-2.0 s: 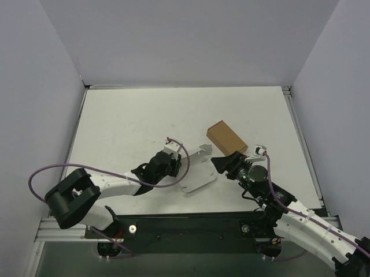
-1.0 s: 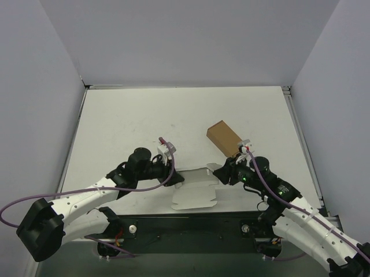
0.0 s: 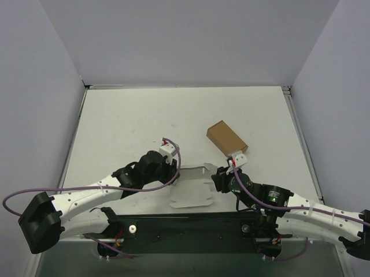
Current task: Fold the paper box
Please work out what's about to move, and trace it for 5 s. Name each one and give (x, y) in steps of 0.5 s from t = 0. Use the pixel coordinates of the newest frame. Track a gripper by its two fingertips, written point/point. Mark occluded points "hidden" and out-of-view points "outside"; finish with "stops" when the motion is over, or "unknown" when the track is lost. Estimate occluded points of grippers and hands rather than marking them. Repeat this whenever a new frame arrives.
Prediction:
white paper box: (193, 186) (190, 194) (187, 202) (185, 205) (188, 199) (191, 194) stops
robot's left gripper: (175, 172)/(179, 175) (175, 182)/(179, 184) (177, 188)/(179, 191) (177, 187)/(180, 190) (178, 181)/(181, 184) (178, 176)/(183, 181) (165, 171)/(176, 179) (151, 166)/(163, 170) (160, 172)/(170, 176) (167, 174)/(174, 179) (168, 175)/(175, 180)
robot's right gripper: (212, 176)/(219, 173) (205, 182)/(216, 169) (193, 193)/(199, 180) (194, 186)/(195, 183) (194, 182)/(195, 179) (196, 180)/(197, 177) stops

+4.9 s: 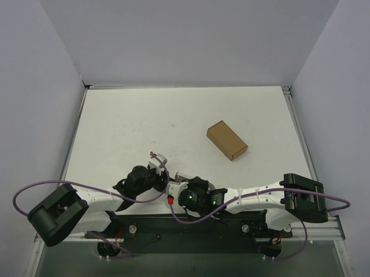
robot's left gripper: (168, 174)/(175, 180) (169, 176)/(176, 182) (172, 177)/(179, 184) (173, 179)/(180, 187) (175, 178)/(182, 187) (177, 175)/(184, 184) (176, 173)/(185, 181) (178, 172)/(186, 180) (182, 173)/(186, 179) (183, 173)/(185, 174) (184, 171)/(186, 172)

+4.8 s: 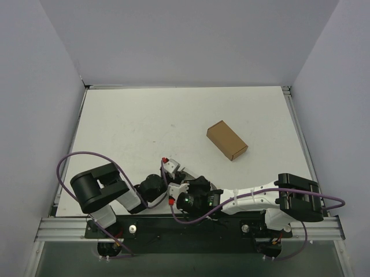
robot's left gripper: (183, 172)/(185, 173) (184, 168)/(186, 169) (185, 167)/(187, 168) (179, 164)/(181, 165) (171, 171)/(173, 171) (168, 177)/(170, 177) (171, 178)/(172, 178) (171, 178)/(173, 178) (171, 178)/(172, 178) (170, 178)/(172, 179) (174, 178)/(176, 178)
robot's right gripper: (200, 179)/(201, 177) (203, 179)/(204, 176) (204, 178)/(205, 176) (205, 185)/(209, 176) (202, 185)/(216, 177) (185, 180)/(195, 186) (180, 174)/(187, 182) (183, 171)/(189, 179) (183, 171)/(184, 173) (184, 174)/(185, 176) (189, 176)/(190, 177)

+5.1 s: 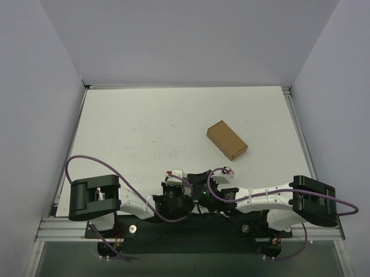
robot's left gripper: (174, 178)/(176, 178) (173, 179)/(177, 179) (164, 177)/(180, 182) (169, 176)/(185, 188) (167, 166)/(182, 172) (168, 173)/(182, 175) (173, 173)/(182, 175) (178, 174)/(182, 175) (173, 170)/(186, 175) (169, 172)/(182, 182) (173, 179)/(185, 188)

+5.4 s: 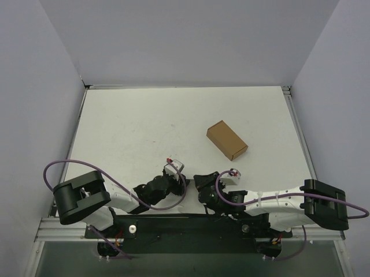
white paper box: (194, 194) (187, 187) (182, 181) (180, 180) (180, 180) (181, 179) (181, 179) (181, 179) (179, 179) (177, 177) (175, 176)
robot's left gripper: (181, 174)/(190, 180) (179, 171)/(182, 173) (165, 162)/(168, 163) (162, 165)/(164, 166) stops
robot's right gripper: (196, 176)/(197, 177) (196, 175)/(207, 182) (195, 169)/(208, 173) (192, 173)/(206, 177) (192, 171)/(203, 178) (191, 167)/(201, 173) (191, 162)/(201, 167) (188, 159)/(197, 164) (186, 163)/(196, 167) (182, 157)/(191, 163) (179, 158)/(187, 164)

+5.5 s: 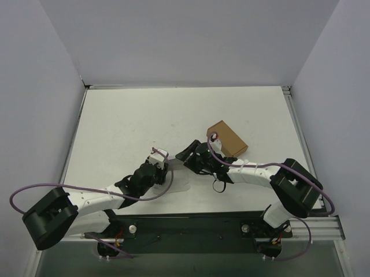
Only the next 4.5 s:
robot's left gripper: (160, 165)/(167, 169) (145, 161)/(162, 165) (148, 164)/(161, 167) (152, 162)/(159, 164) (154, 161)/(158, 163) (154, 162)/(158, 163) (154, 162)/(158, 163) (154, 162)/(157, 163) (155, 163)/(159, 164) (157, 159)/(159, 159)
robot's right gripper: (177, 156)/(185, 163) (186, 158)/(197, 164) (179, 153)/(190, 157) (177, 156)/(188, 161) (176, 155)/(188, 160) (178, 152)/(189, 155) (174, 153)/(185, 157) (175, 151)/(181, 155) (175, 148)/(177, 149) (179, 150)/(185, 156)

